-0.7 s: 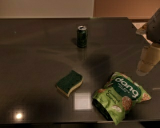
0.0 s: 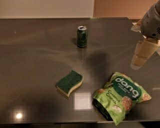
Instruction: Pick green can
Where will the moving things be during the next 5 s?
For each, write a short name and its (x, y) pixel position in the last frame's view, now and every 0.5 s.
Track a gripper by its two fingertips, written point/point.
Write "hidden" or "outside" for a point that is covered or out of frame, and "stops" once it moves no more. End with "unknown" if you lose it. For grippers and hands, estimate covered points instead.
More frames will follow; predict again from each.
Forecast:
green soda can: (82, 37) (82, 37) (82, 37) (82, 37) (82, 37) (82, 37) (82, 37) (82, 37) (83, 37) (83, 36) (85, 31)
robot gripper: (135, 67)/(132, 29) (122, 57)/(123, 26) (109, 47)/(114, 22) (99, 44)/(105, 22) (90, 41)/(96, 23) (83, 39)/(89, 23) (79, 39)/(86, 25) (76, 39)/(82, 26) (76, 37)/(80, 27) (78, 34)/(80, 27) (80, 30)/(82, 22)

